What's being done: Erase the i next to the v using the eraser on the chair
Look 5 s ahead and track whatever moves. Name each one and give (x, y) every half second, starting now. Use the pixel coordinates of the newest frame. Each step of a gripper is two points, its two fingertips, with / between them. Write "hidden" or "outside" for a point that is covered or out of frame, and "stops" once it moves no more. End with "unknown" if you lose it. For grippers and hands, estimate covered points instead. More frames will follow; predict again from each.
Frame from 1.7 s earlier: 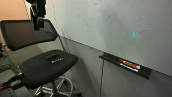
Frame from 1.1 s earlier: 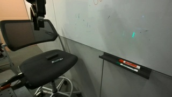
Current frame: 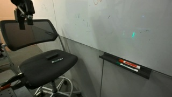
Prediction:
gripper: (31, 25)/(23, 30) (22, 20)/(12, 26) (25, 23)/(15, 27) (33, 26)/(25, 31) (36, 31)/(29, 35) (42, 34)/(36, 38) (43, 37)/(38, 40) (42, 37)/(35, 38) (43, 37)/(37, 36) (46, 37)/(40, 35) (54, 35)/(48, 35)

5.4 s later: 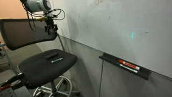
black whiteboard eraser: (52, 56) (52, 56) (52, 56) (52, 56) (52, 56) (52, 56) (52, 56) (52, 56) (52, 56) (55, 54) (59, 49)
gripper: (56, 35)/(50, 35) (56, 35)/(50, 35) (56, 35)/(50, 36) (61, 40)/(55, 40) (59, 46)/(54, 46) (57, 51)/(51, 51) (54, 55)/(48, 55) (52, 58)/(46, 58) (51, 59)/(48, 59) (55, 57)/(51, 57) (59, 53)/(55, 53)

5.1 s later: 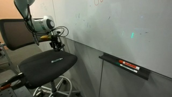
black whiteboard eraser: (60, 48) (64, 41) (66, 32) (65, 28) (67, 23) (68, 19) (65, 18) (65, 17) (68, 17) (70, 19) (73, 20)
gripper: (59, 51)/(56, 51) (63, 45)/(59, 45) (65, 37)/(61, 36) (64, 33)/(60, 32) (65, 28)/(62, 27) (70, 25)/(66, 23) (65, 25)/(62, 23) (66, 23)/(63, 22) (69, 23)/(66, 22) (72, 24)/(69, 24) (76, 26)/(73, 26)

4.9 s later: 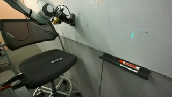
black whiteboard eraser: (72, 20) (74, 22) (75, 23) (77, 22) (78, 23) (80, 26) (82, 29) (86, 34) (88, 37) (87, 35) (84, 28)
gripper: (75, 25)/(72, 25) (77, 27)/(75, 27) (78, 28)/(76, 28) (80, 28)/(77, 28) (80, 27)/(78, 28) (83, 31)/(81, 32) (85, 35)/(83, 35) (89, 40)/(87, 41) (91, 43)/(89, 44) (91, 41)/(89, 42) (88, 33)/(86, 35)

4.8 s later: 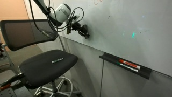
black whiteboard eraser: (85, 32) (82, 23) (78, 15) (74, 15) (72, 17) (71, 17) (69, 15) (69, 16) (71, 17) (73, 18) (75, 20)
gripper: (89, 37)/(88, 38) (86, 28)/(84, 30) (82, 20)/(80, 22) (78, 19)/(76, 21) (75, 23)/(72, 25) (75, 22)/(72, 24) (73, 20)/(69, 22) (71, 21)/(68, 23) (74, 21)/(71, 23) (78, 22)/(75, 24) (78, 25)/(75, 27)

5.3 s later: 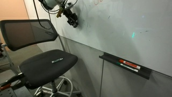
black whiteboard eraser: (75, 20) (76, 23) (76, 25) (76, 29) (67, 43) (55, 48) (43, 52) (37, 52) (35, 52) (37, 54) (38, 56)
gripper: (78, 25)/(76, 28) (78, 26)/(76, 28) (78, 28)/(77, 30) (79, 33)/(77, 35) (69, 49)/(66, 51) (54, 55)/(50, 57) (44, 55)/(40, 57) (41, 53)/(35, 56) (38, 53)/(33, 55) (40, 54)/(36, 56) (43, 54)/(36, 57)

